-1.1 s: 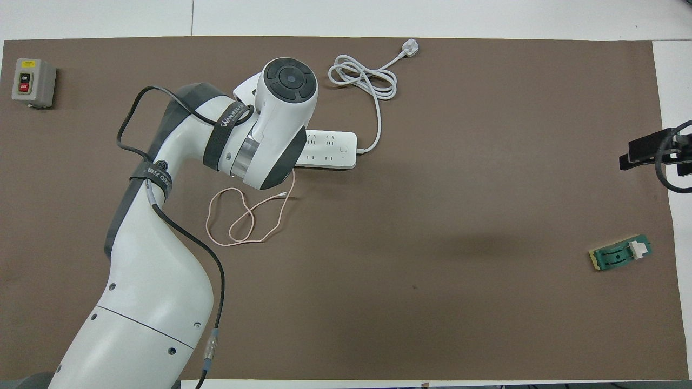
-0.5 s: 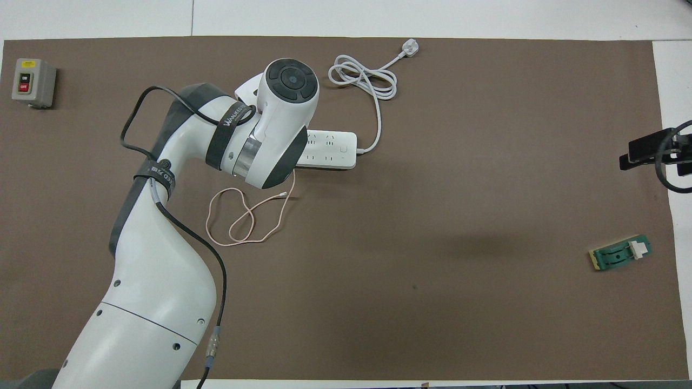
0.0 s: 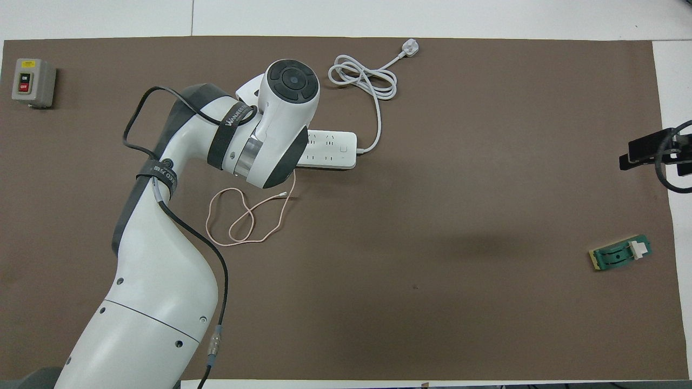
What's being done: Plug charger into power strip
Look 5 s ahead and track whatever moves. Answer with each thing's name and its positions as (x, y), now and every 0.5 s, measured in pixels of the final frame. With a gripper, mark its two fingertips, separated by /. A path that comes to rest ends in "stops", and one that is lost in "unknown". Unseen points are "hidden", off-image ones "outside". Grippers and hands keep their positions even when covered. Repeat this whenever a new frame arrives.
robot's left gripper: (274, 145)/(273, 158) (274, 145)/(273, 158) (274, 145)/(273, 158) (275, 146)/(274, 158) (275, 145)/(274, 158) (277, 142)/(275, 160) (277, 127)/(273, 160) (255, 118)/(242, 155) (132, 119)/(91, 152) (1, 142)/outside outside

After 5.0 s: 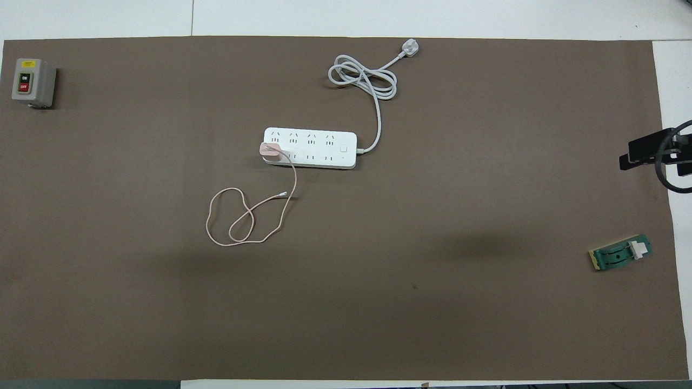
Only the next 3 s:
robot's left gripper: outside outside (37, 172)/outside (63, 173)/(3, 185) (77, 170)/(19, 182) stops

